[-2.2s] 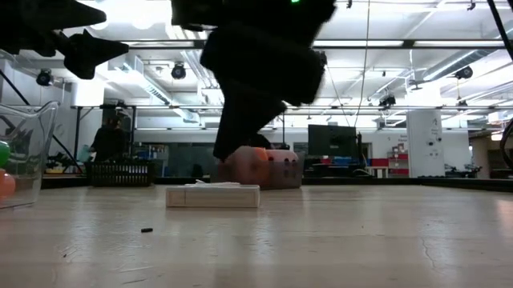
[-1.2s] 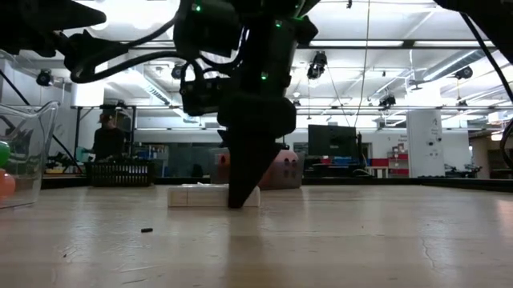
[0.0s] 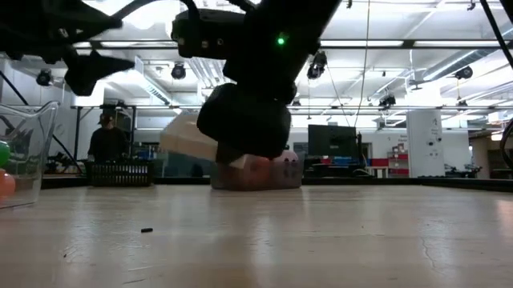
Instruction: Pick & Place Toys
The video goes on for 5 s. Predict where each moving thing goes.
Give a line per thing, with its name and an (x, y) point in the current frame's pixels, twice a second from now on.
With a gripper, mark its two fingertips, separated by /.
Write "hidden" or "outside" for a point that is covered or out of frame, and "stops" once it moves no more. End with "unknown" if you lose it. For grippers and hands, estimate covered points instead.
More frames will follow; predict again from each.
flat white box: (205, 142) (206, 123) (208, 104) (208, 104) (206, 102) (181, 91) (165, 84) (163, 92) (157, 113) (143, 134) (131, 142)
robot's left gripper: (134, 63)/(120, 26) (157, 80)/(149, 37) (183, 107)/(182, 69) (195, 115)/(198, 92) (196, 100)/(196, 95) (169, 90)/(168, 86) (153, 81)/(152, 78) (151, 90)/(150, 88) (147, 117)/(149, 116) (129, 136)/(133, 136) (116, 146)/(121, 146)
robot's right gripper: (221, 157)/(234, 129) (221, 118)/(233, 91) (223, 119)/(235, 92) (223, 118)/(235, 91) (221, 119)/(236, 87) (224, 119)/(235, 88) (23, 71)/(77, 67) outside outside outside outside

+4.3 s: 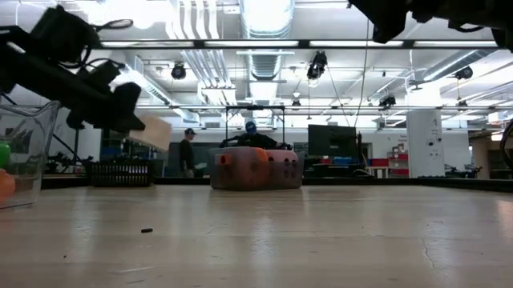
flat white box: (147, 131) (136, 139) (124, 147) (115, 156) (111, 166) stops
robot's left gripper: (140, 127)/(144, 127) (119, 146)/(123, 146) (111, 146)/(125, 146) (113, 131)/(138, 129) (154, 120)/(165, 104) (162, 57)/(135, 28) outside outside (101, 36)/(9, 2) (112, 52)/(49, 31) (119, 66)/(67, 48)
robot's right gripper: outside outside outside outside/(322, 1) outside/(322, 3) outside outside outside outside/(414, 4) outside/(427, 23) outside/(455, 36)

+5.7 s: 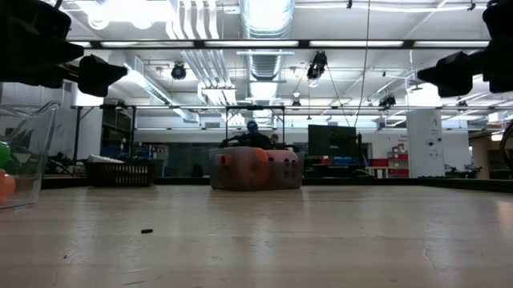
robot's right gripper: (457, 64)/(420, 76) (459, 107)/(421, 112) (465, 40)/(419, 54) outside/(453, 18) outside/(447, 46) outside/(446, 64) outside/(446, 73) stops

